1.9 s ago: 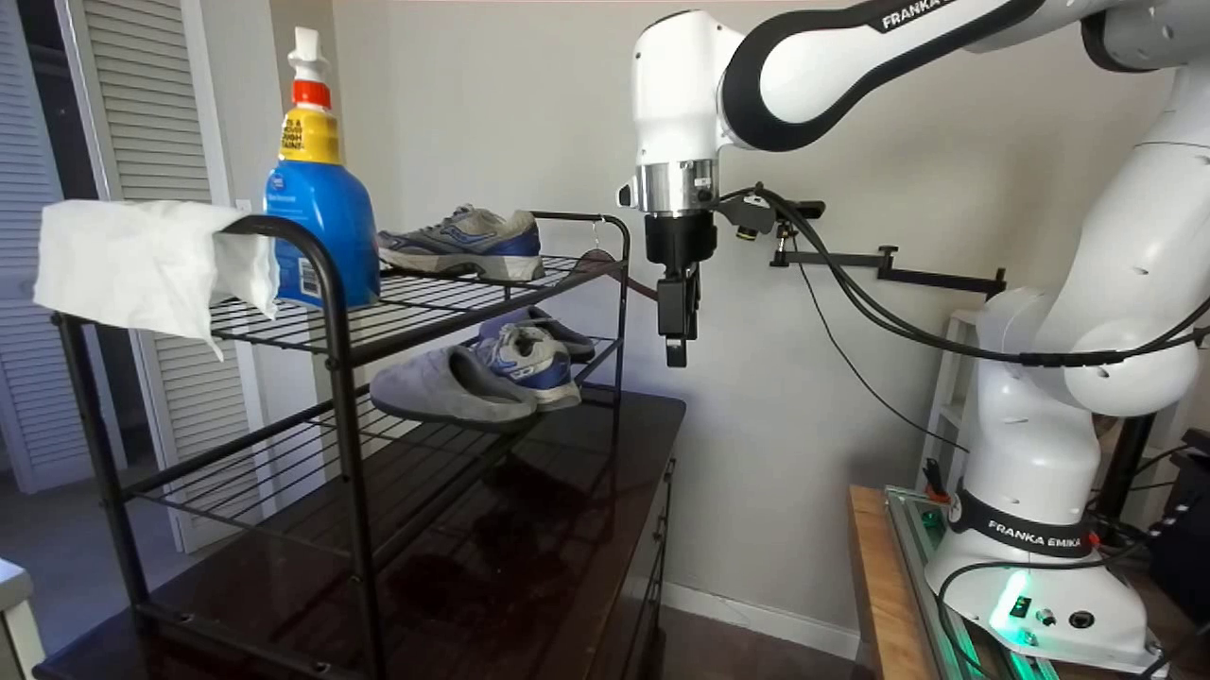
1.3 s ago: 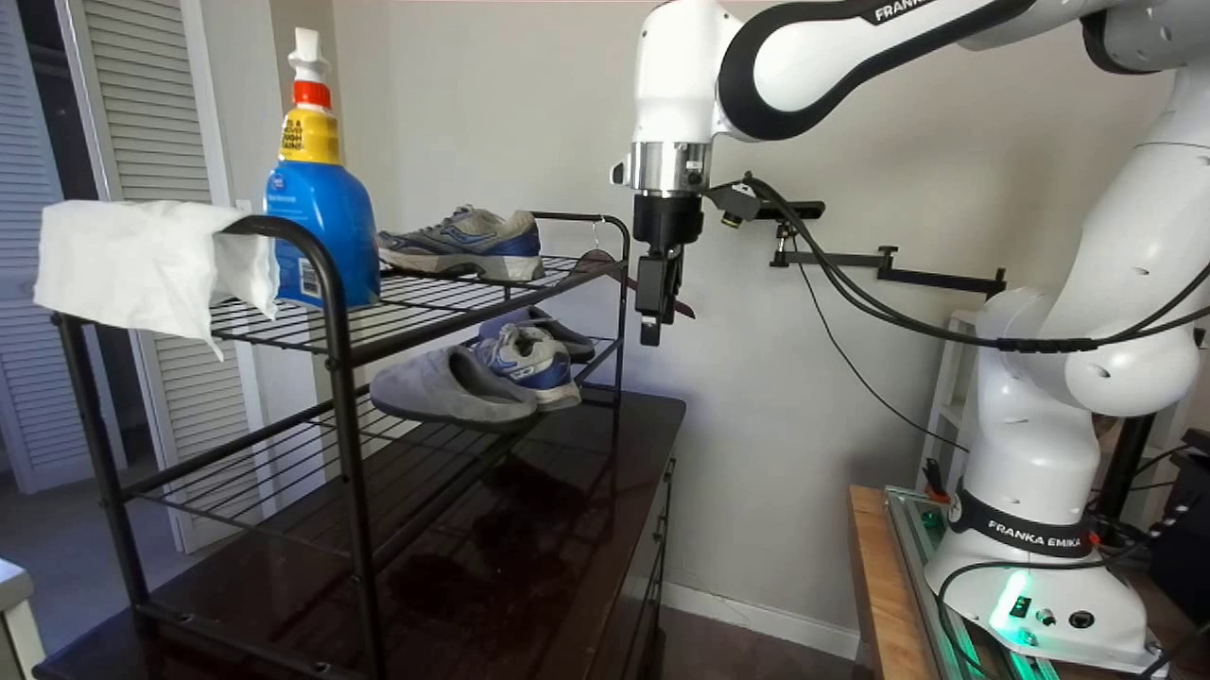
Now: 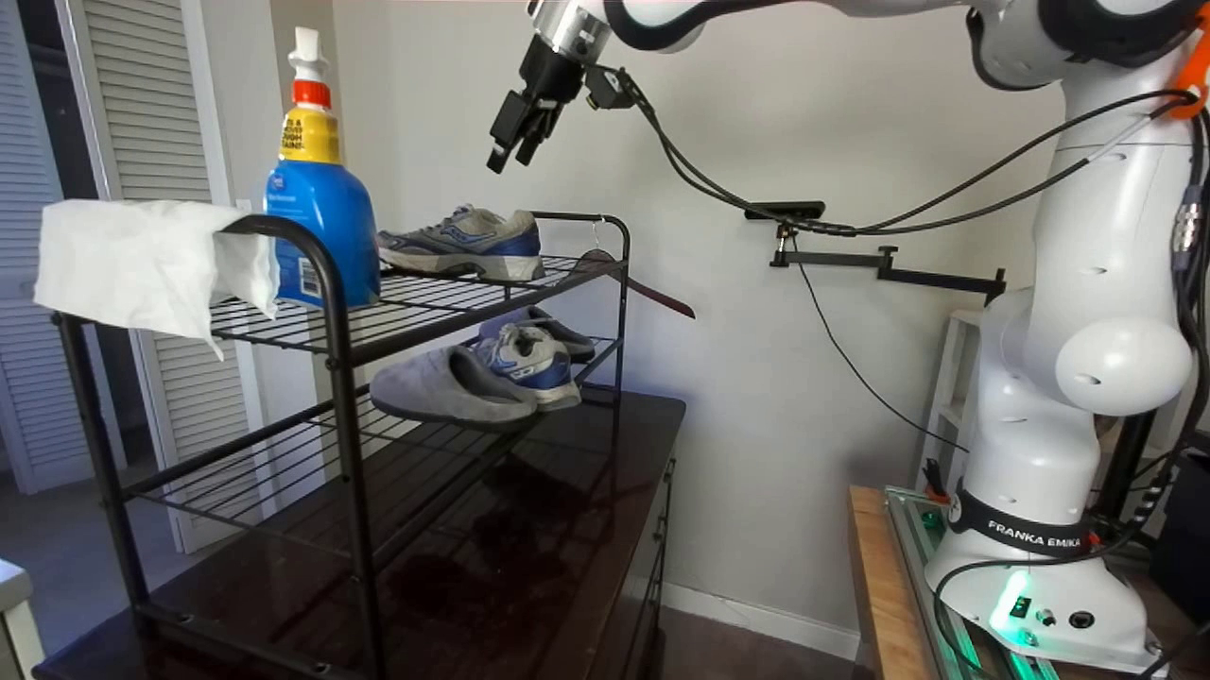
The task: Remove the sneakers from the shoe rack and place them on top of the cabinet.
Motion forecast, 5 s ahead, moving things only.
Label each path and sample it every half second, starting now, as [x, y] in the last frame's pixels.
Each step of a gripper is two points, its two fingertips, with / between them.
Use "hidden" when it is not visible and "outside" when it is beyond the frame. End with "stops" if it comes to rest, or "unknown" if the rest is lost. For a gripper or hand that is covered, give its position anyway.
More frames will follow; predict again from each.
white and blue sneaker: [463, 246] [463, 246] [463, 246] [466, 244] [482, 233] [498, 223] [584, 241] [668, 269] [669, 309] [670, 350] [670, 382]
gripper: [521, 161]/[494, 168] [498, 197]/[472, 208] [501, 225]/[479, 238] [490, 240]/[477, 248] [487, 241]/[483, 243] [509, 216]/[506, 217] [596, 233]/[594, 234] [711, 267]/[710, 269] [766, 306]/[765, 308] [735, 345]/[734, 347] [675, 378]/[672, 381]

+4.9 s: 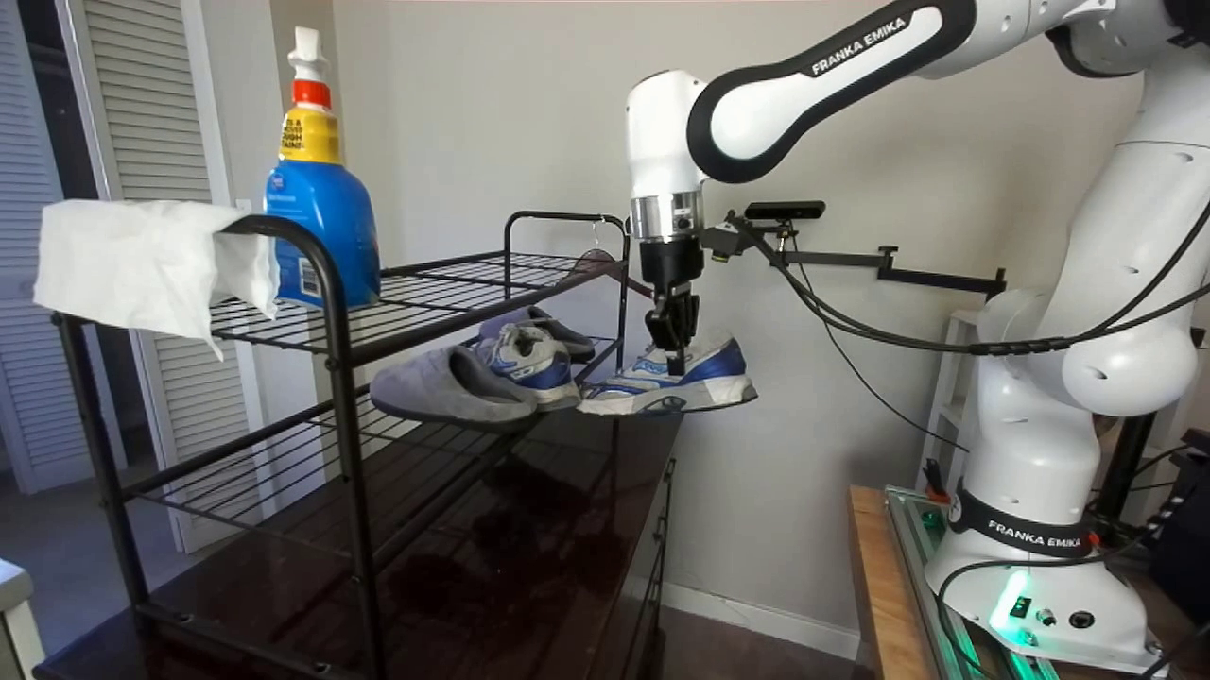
white and blue sneaker: [671, 380] [667, 387] [664, 397] [658, 404] [651, 405] [647, 408] [627, 425] [613, 426] [601, 433] [590, 445] [578, 457]
gripper: [680, 371]/[677, 373] [675, 383]/[673, 386] [673, 386]/[671, 390] [664, 409]/[660, 413] [651, 396]/[647, 400] [649, 399]/[645, 403] [634, 419]/[630, 424] [615, 418]/[611, 423] [597, 422]/[594, 427] [587, 425]/[578, 441] [604, 403]/[586, 438]

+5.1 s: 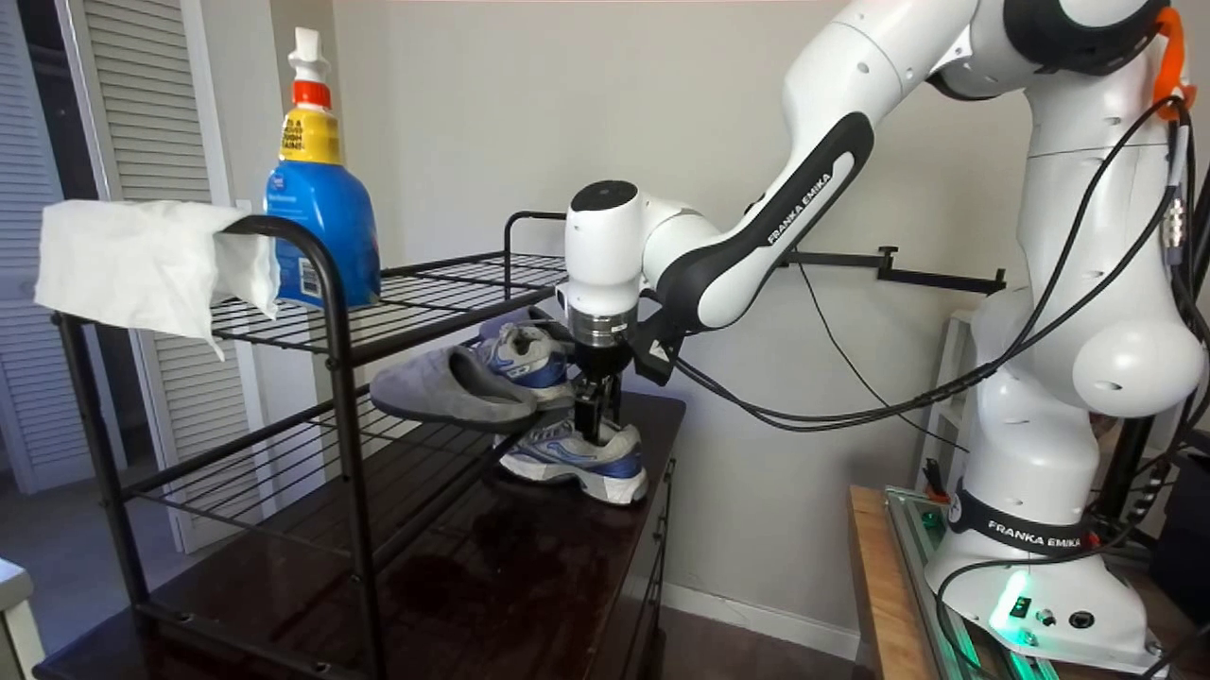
gripper: [608, 399]/[590, 437] [638, 391]/[631, 429] [668, 363]/[642, 392] [671, 357]/[636, 378] [638, 339]/[590, 336] [598, 340]/[547, 316] [602, 342]/[555, 315] [611, 346]/[571, 325] [608, 348]/[566, 327] [608, 358]/[569, 338] [606, 356]/[570, 337]

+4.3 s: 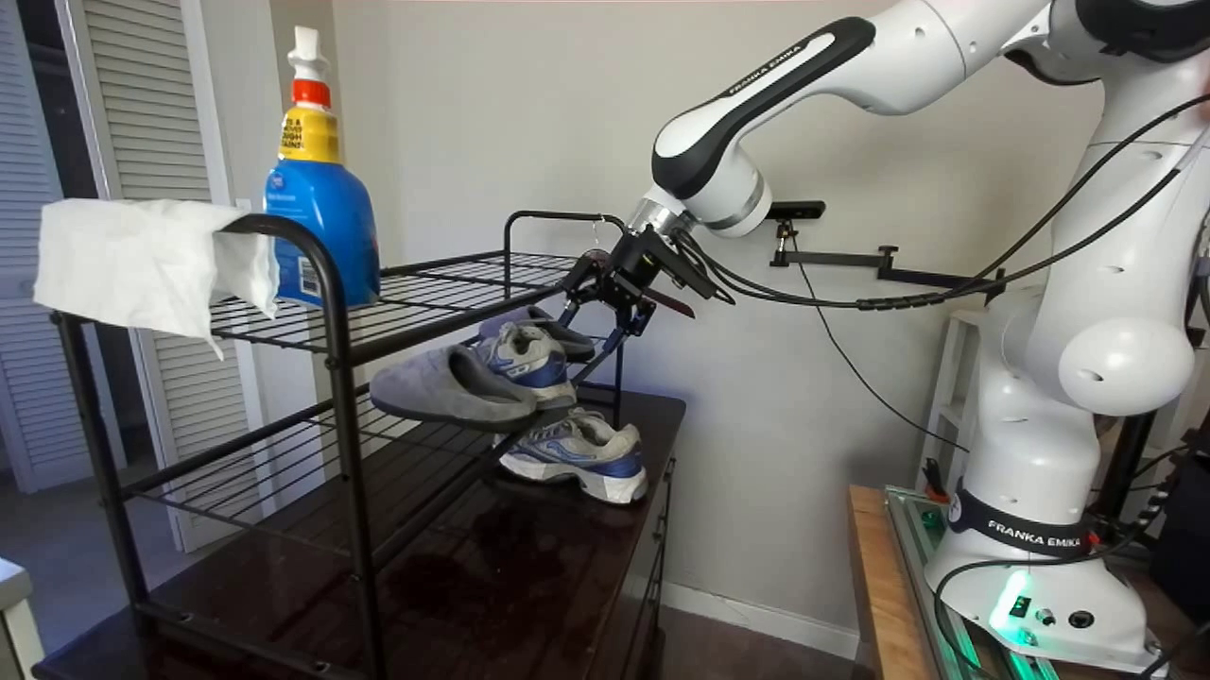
white and blue sneaker: [520, 366] [520, 366] [520, 366] [520, 366] [520, 366] [520, 366] [520, 366] [541, 363] [562, 360] [594, 358] [638, 358]
gripper: [605, 351]/[564, 328] [608, 361]/[571, 342] [604, 353]/[568, 334] [589, 352]/[551, 333] [584, 359]/[545, 340] [576, 371]/[543, 354] [560, 366]/[546, 358] [562, 363]/[551, 357] [598, 360]/[591, 356] [648, 367]/[641, 365] [682, 342]/[677, 340]

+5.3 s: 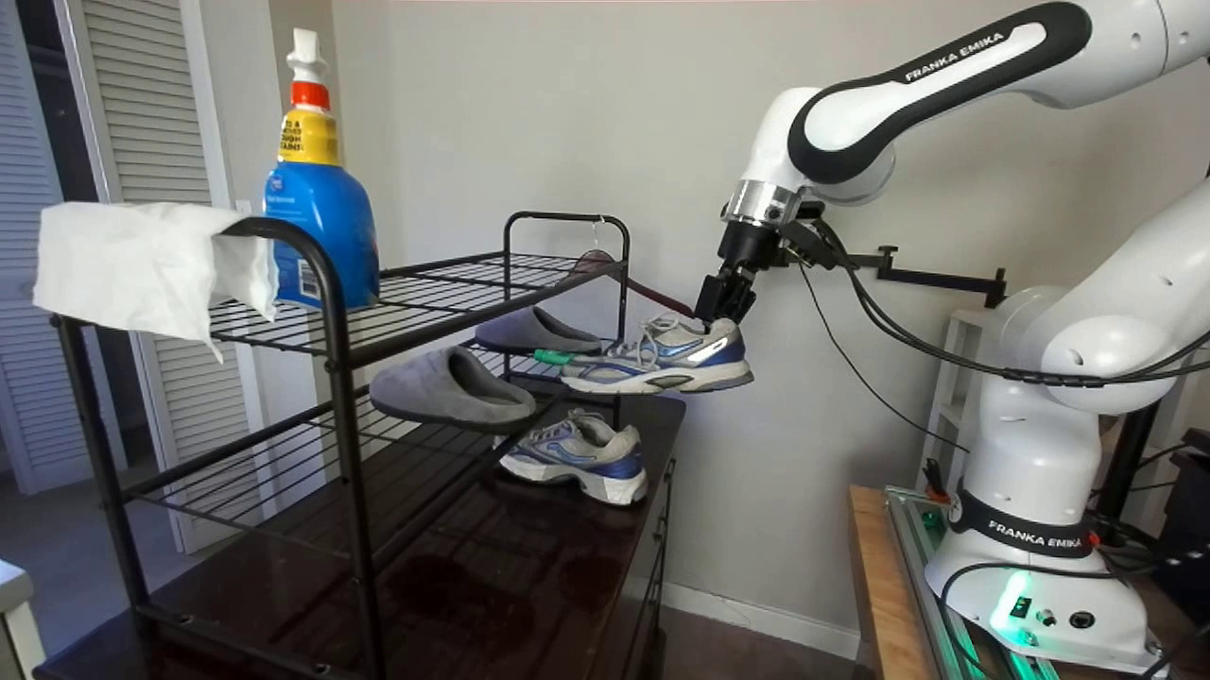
white and blue sneaker: [664, 359] [688, 379] [688, 400] [671, 436] [662, 458] [636, 466] [609, 470] [596, 475] [589, 477] [586, 479] [578, 477]
gripper: [712, 349]/[708, 348] [732, 353]/[729, 354] [732, 364]/[729, 366] [710, 391]/[707, 394] [717, 413]/[712, 417] [691, 443]/[684, 445] [653, 439]/[644, 439] [666, 462]/[658, 463] [643, 468]/[634, 469] [642, 464]/[633, 466] [632, 457]/[623, 459]

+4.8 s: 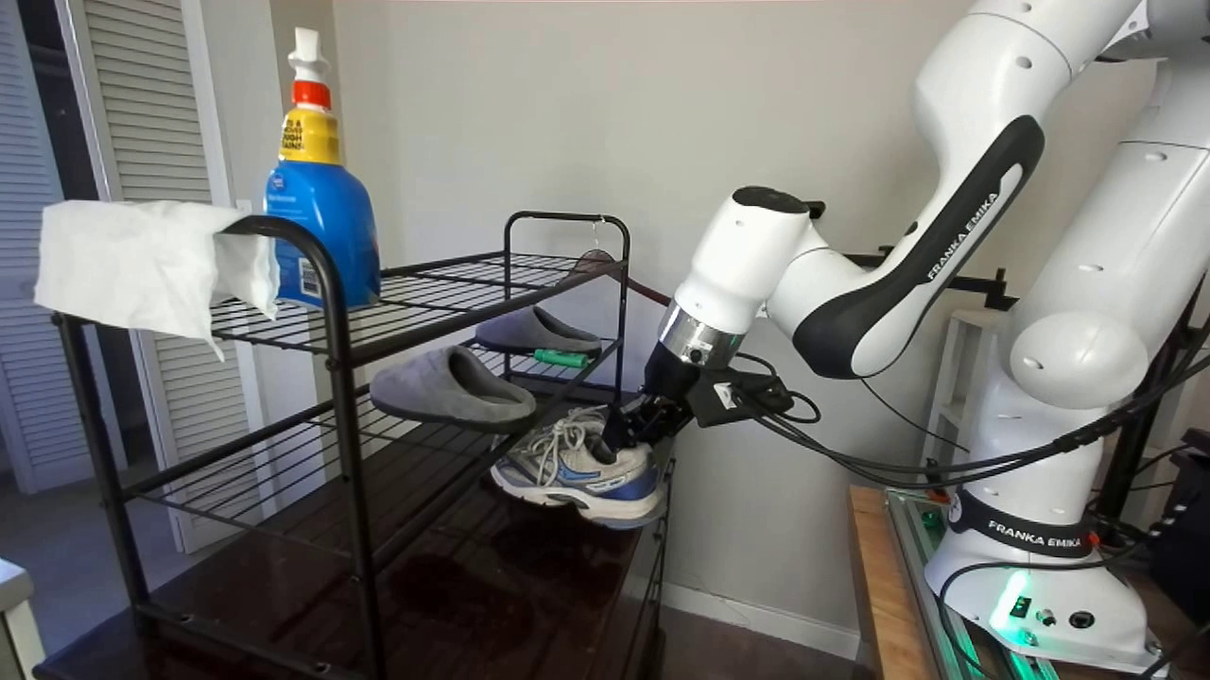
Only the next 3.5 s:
white and blue sneaker: [580, 476] [573, 477] [565, 476] [557, 475] [554, 483] [550, 491] stops
gripper: [635, 458]/[626, 460] [627, 460]/[619, 462] [617, 460]/[608, 462] [605, 457]/[597, 459] [603, 456]/[584, 461] [610, 451]/[564, 463] [623, 469]/[584, 494] [652, 460]/[629, 499]

